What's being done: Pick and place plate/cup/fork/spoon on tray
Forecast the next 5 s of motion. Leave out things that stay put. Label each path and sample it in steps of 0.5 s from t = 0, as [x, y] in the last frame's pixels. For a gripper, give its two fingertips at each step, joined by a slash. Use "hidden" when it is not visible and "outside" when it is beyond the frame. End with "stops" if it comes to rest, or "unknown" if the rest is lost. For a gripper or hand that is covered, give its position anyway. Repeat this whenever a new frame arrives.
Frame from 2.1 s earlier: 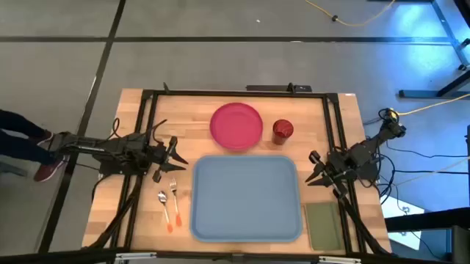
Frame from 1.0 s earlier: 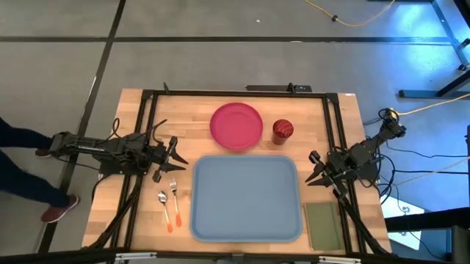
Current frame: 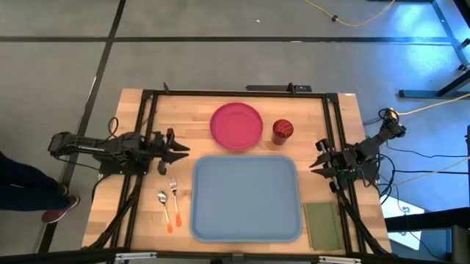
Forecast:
robot's left gripper: [190, 149]/[189, 153] [188, 138]/[188, 141] [186, 128]/[187, 132] [188, 132]/[188, 136] stops
robot's right gripper: [312, 170]/[311, 167] [317, 158]/[317, 155] [309, 137]/[310, 134] [292, 122]/[293, 119] [279, 127]/[280, 125] [273, 132]/[274, 130] [272, 132]/[274, 131] [277, 133]/[279, 132] [271, 136]/[278, 132] [273, 135]/[280, 130] [270, 137]/[276, 133]

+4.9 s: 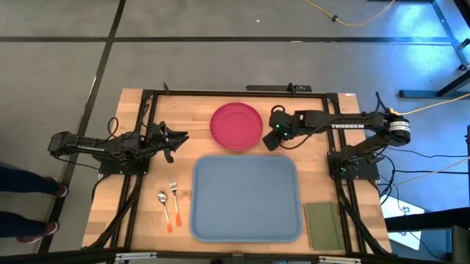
red translucent cup: hidden hidden hidden [278, 146] [280, 163] [279, 170] [278, 171] [278, 172] stops
robot's right gripper: [269, 137]/[276, 133] [272, 136]/[274, 135] [274, 134]/[274, 134] [276, 150]/[276, 150] [280, 170]/[280, 170] [277, 173]/[278, 172] [276, 173]/[278, 171] [276, 172]/[278, 170] [273, 173]/[277, 169] [270, 163]/[274, 160] [261, 136]/[265, 134]

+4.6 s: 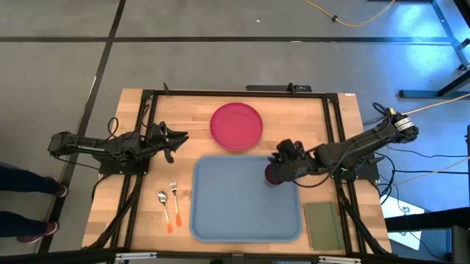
pink plate: [236, 127] [236, 127] [236, 127] [234, 126] [233, 131] [229, 134] [228, 166] [232, 192] [238, 200] [240, 203] [243, 205]
blue tray: [246, 199] [246, 199] [246, 199] [246, 199] [246, 199] [248, 207] stops
robot's right gripper: [268, 157]/[272, 154] [263, 132]/[267, 130] [261, 131]/[265, 130] [256, 130]/[260, 130] [255, 133]/[256, 133] [249, 121]/[249, 121] [238, 138]/[238, 138] [234, 165]/[234, 165] [236, 172]/[236, 172] [239, 174]/[239, 174] [244, 178]/[244, 178]

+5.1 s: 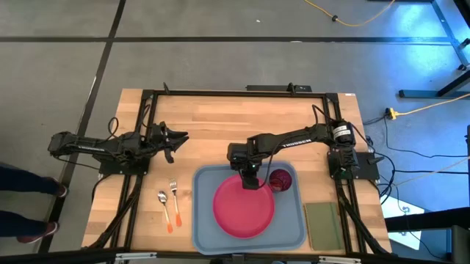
robot's right gripper: [244, 178]/[244, 178] [245, 177]/[245, 177] [245, 176]/[245, 176] [247, 178]/[247, 176] [250, 182]/[250, 177] [248, 175]/[249, 170] [227, 160]/[229, 155] [225, 155]/[225, 149] [263, 152]/[263, 146] [280, 155]/[280, 149] [286, 157]/[285, 151]

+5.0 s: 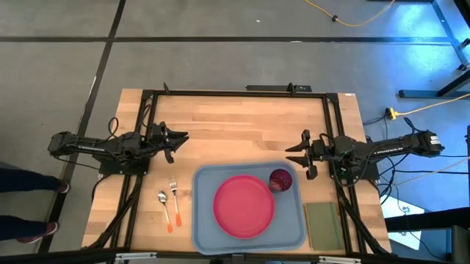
robot's left gripper: [188, 133]/[189, 136] [188, 133]/[189, 136] [188, 133]/[189, 136] [188, 133]/[189, 136] [188, 133]/[189, 136] [179, 118]/[180, 121] [196, 128]/[198, 131] [195, 130]/[198, 132] [184, 154]/[188, 155] [178, 177]/[183, 177] [179, 185]/[184, 185]

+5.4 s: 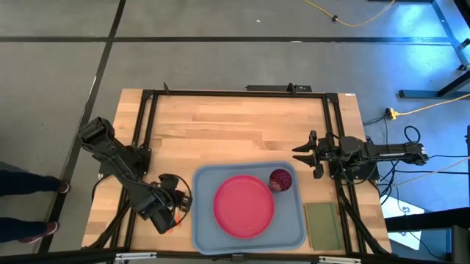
fork with orange handle: [175, 202] [175, 202] [175, 202] hidden hidden hidden hidden hidden [195, 203] [205, 203] [209, 205]
robot's left gripper: [182, 191]/[186, 193] [178, 198]/[182, 199] [175, 199]/[180, 200] [175, 199]/[179, 199] [174, 200]/[179, 201] [178, 199]/[179, 200] [179, 198]/[179, 198] [182, 196]/[182, 196] [198, 198]/[198, 198] [209, 201]/[209, 201] [212, 202]/[212, 202]

